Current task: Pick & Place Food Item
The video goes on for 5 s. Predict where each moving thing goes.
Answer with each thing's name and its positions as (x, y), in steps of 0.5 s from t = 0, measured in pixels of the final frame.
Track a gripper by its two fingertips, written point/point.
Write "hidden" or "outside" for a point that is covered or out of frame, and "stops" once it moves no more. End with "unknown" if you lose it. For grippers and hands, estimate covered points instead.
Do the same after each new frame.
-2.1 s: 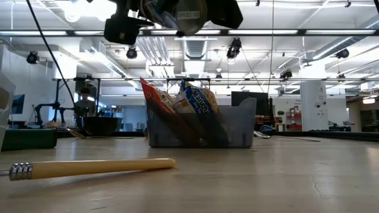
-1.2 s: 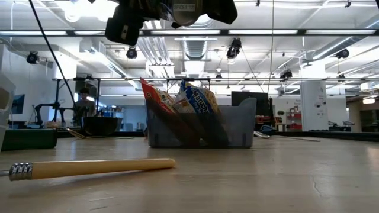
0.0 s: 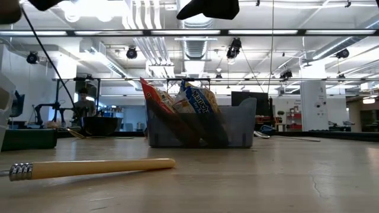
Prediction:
spice shaker bottle: (6, 7) hidden (2, 102) (4, 107) (5, 110) stops
robot's left gripper: outside outside outside outside outside (10, 28)/outside (104, 17)/outside (169, 33)/outside (174, 44)/(194, 10) (174, 45)/(194, 12) (174, 46)/(193, 13)
robot's right gripper: outside/(180, 17) outside/(189, 6) outside outside outside outside outside outside/(281, 23) (279, 35)/(283, 58) (265, 66)/(273, 84) (266, 116)/(284, 125)

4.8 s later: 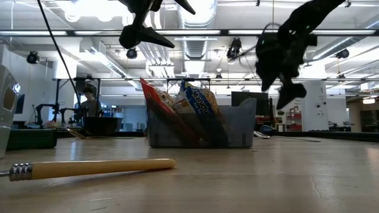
robot's right gripper: (263, 92)/(277, 110) (268, 123)/(284, 126) (269, 126)/(286, 133) (272, 125)/(284, 131) (275, 127)/(286, 131) (274, 114)/(286, 119) (285, 120)/(297, 123) (293, 128)/(305, 131) (302, 133)/(315, 134) (306, 138)/(318, 139) (316, 141)/(317, 141)

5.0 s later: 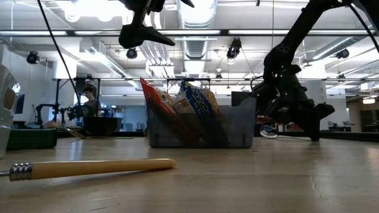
silver metal spoon: (287, 137) (284, 134) (289, 137) (290, 137) (290, 137) (290, 137) (292, 137) (299, 135) (316, 138) stops
robot's right gripper: (316, 141)/(317, 141) (314, 137)/(315, 137) (323, 134)/(324, 134) (302, 132)/(303, 132) (297, 134)/(307, 135) (301, 140)/(314, 140) (313, 145)/(315, 145) (326, 138)/(327, 138) (350, 141)/(351, 141) (350, 141)/(351, 141) (343, 141)/(351, 142)

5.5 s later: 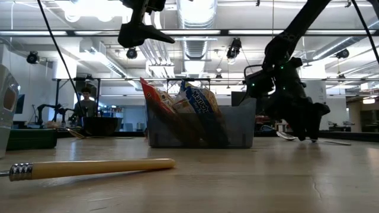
silver metal spoon: (312, 139) (309, 136) (320, 117) (352, 75) (371, 50) hidden hidden hidden hidden hidden hidden
robot's left gripper: (173, 41)/(190, 1) (173, 41)/(190, 0) (171, 43)/(188, 3) (171, 44)/(189, 4) (173, 45)/(188, 6) (173, 44)/(189, 6) (173, 44)/(188, 5) (172, 43)/(187, 4) (171, 43)/(187, 3) (170, 43)/(186, 3) (165, 7)/outside
robot's right gripper: (303, 141)/(314, 143) (308, 144)/(309, 144) (313, 124)/(313, 124) (373, 72)/(373, 72) outside outside outside outside outside outside outside

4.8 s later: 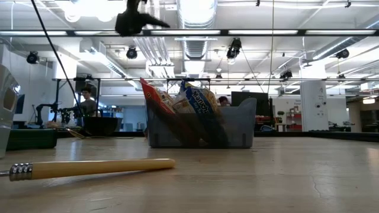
robot's left gripper: (169, 25)/outside (152, 2)/outside (153, 2)/outside (133, 3)/outside (129, 21)/outside (131, 28)/(137, 6) (132, 28)/(138, 6) (133, 27)/(141, 2) stops
robot's right gripper: outside outside outside (222, 53)/(241, 62) (217, 89)/(235, 93) (219, 109)/(235, 109) (227, 118)/(243, 120) (222, 120)/(232, 122) (221, 120)/(231, 122) (216, 120)/(235, 124) (215, 125)/(234, 128)

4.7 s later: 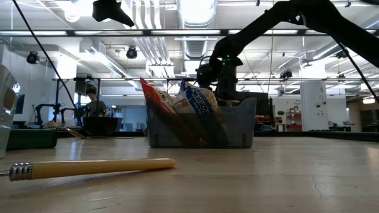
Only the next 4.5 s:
robot's left gripper: (133, 26)/(141, 0) (133, 26)/outside (132, 26)/outside (127, 30)/(135, 4) (129, 30)/(133, 10) (154, 5)/outside outside outside outside outside
robot's right gripper: (215, 123)/(235, 127) (218, 126)/(231, 128) (220, 126)/(230, 127) (212, 111)/(221, 114) (191, 59)/(199, 67) outside outside outside outside outside

